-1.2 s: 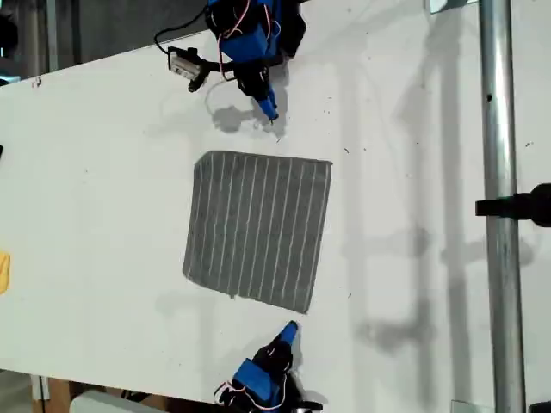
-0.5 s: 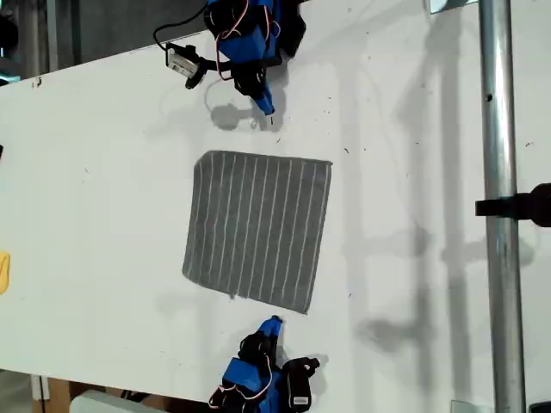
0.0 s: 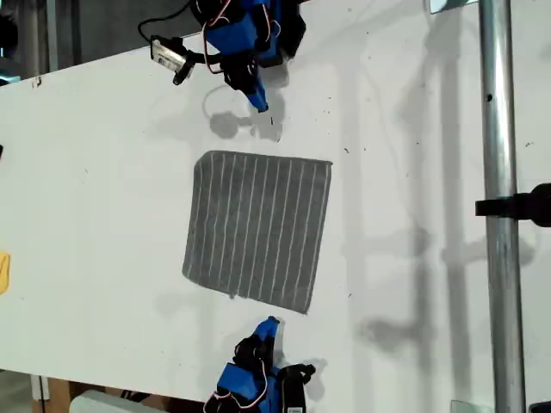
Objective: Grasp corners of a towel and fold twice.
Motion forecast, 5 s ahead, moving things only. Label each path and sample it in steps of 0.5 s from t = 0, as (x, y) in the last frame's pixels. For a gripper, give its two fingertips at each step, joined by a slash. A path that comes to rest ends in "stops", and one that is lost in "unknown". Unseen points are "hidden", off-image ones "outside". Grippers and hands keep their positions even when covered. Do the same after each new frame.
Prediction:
gray striped towel: (257, 227) (257, 227) (257, 227) (257, 228) (257, 230) (257, 230) (257, 229) (257, 228) (258, 229) (252, 229) (238, 227)
robot's left gripper: (273, 317)/(273, 317) (264, 325)/(264, 325) (266, 322)/(266, 322) (268, 322)/(268, 322) (270, 323)/(270, 323) (276, 306)/(275, 309) (294, 296)/(283, 319) (302, 294)/(299, 304) (297, 291)/(296, 291) (279, 293)/(279, 293) (218, 277)/(218, 277)
robot's right gripper: (262, 104)/(262, 105) (272, 142)/(272, 142) (287, 155)/(296, 174) (307, 156)/(318, 176) (313, 168)/(313, 169) (313, 170)/(314, 170) (314, 169)/(314, 170) (314, 169)/(314, 170) (312, 171)/(312, 172) (297, 170)/(297, 171) (226, 155)/(226, 155)

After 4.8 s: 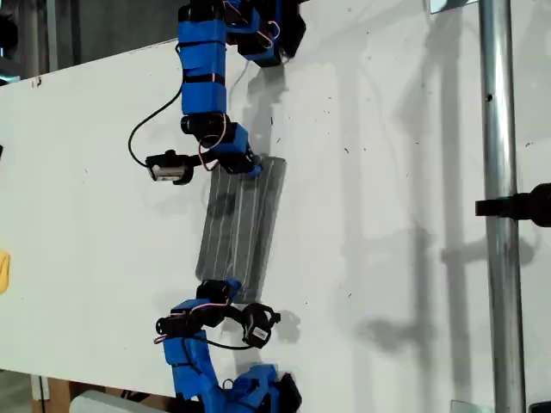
gray striped towel: (241, 228) (234, 225) (226, 222) (225, 220) (227, 219) (227, 219) (227, 219) (226, 224) (240, 199) (256, 172) (255, 182)
robot's left gripper: (239, 285)/(239, 286) (191, 268)/(191, 268) (209, 278)/(209, 279) (220, 280)/(217, 293) (216, 307)/(214, 324) (263, 326)/(263, 328) (289, 320)/(289, 320) (292, 321)/(292, 322) (291, 321)/(291, 321) (291, 321)/(291, 321) (283, 318)/(283, 319)
robot's right gripper: (254, 159)/(254, 160) (198, 153)/(198, 154) (229, 160)/(229, 160) (241, 155)/(241, 155) (228, 130)/(232, 150) (259, 80)/(253, 113) (248, 115)/(240, 146) (236, 155)/(231, 178) (243, 122)/(243, 123) (240, 144)/(240, 145) (217, 168)/(214, 176)

